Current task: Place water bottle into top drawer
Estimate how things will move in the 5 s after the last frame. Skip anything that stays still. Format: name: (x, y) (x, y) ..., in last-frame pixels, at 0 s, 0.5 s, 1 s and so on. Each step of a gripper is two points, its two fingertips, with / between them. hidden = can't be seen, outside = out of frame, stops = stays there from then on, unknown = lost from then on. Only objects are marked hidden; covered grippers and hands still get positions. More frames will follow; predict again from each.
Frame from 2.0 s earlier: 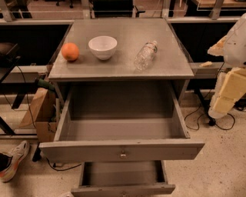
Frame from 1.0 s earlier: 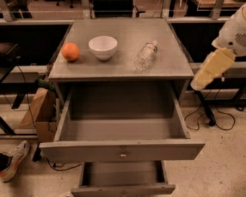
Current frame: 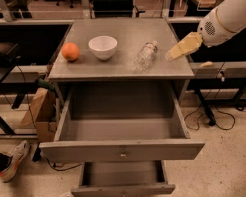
clear plastic water bottle: (146, 56) (146, 56) (146, 56) (146, 56) (146, 56) (146, 56) (146, 56) (146, 56) (146, 56) (151, 55) (156, 51)
robot gripper with yellow fingers: (168, 58)/(208, 46) (157, 50)/(200, 49) (138, 45)/(183, 53) (124, 44)/(170, 56) (123, 43)/(170, 56) (119, 46)/(163, 59) (116, 47)/(158, 60) (124, 50)/(162, 60) (131, 52)/(165, 60) (140, 53)/(163, 59) (146, 50)/(165, 56)

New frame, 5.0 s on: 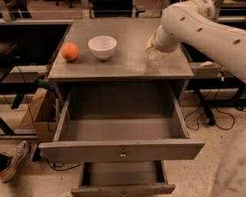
clear plastic water bottle: (156, 51) (162, 52) (174, 64) (189, 82) (191, 89) (187, 94) (175, 103) (163, 113) (159, 117) (156, 118) (156, 119)
robot gripper with yellow fingers: (146, 50)/(165, 56) (152, 49)/(171, 55) (163, 62)/(180, 63) (179, 82)/(192, 78) (182, 91)/(195, 85) (178, 96)/(191, 91) (166, 106)/(180, 100) (155, 117)/(170, 111) (150, 120)/(165, 115) (147, 120)/(163, 117) (147, 121)/(164, 120)

